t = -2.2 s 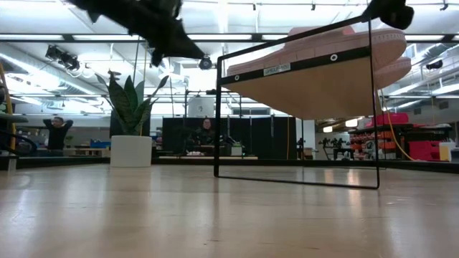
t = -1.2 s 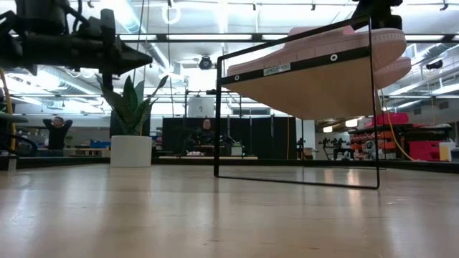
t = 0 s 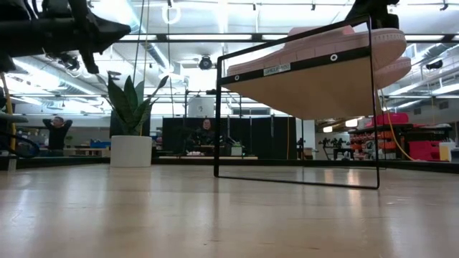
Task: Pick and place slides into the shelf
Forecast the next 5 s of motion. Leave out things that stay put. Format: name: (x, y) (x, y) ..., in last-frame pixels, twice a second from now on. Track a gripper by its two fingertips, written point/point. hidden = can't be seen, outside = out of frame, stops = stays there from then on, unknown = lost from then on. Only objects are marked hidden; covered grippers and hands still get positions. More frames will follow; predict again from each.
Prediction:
robot's left gripper: (131, 28)/(131, 28) (124, 28)/(124, 28) (127, 37)/(127, 37) (126, 34)/(126, 34) (123, 33)/(123, 33) (122, 53)/(122, 52) (120, 70)/(119, 69) (119, 74)/(119, 72) stops
robot's right gripper: (342, 28)/(343, 28) (342, 28)/(342, 28) (342, 28)/(342, 28) (342, 28)/(342, 28) (342, 28)/(342, 28) (343, 28)/(343, 28) (345, 23)/(345, 23) (365, 7)/(365, 7) outside outside outside

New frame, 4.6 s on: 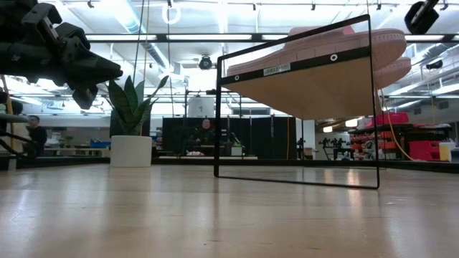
robot's right gripper: outside outside outside outside outside outside (370, 7)/(370, 7) (367, 23)/(367, 23) (367, 33)/(367, 33) (366, 51)/(366, 51) (367, 55)/(367, 55)

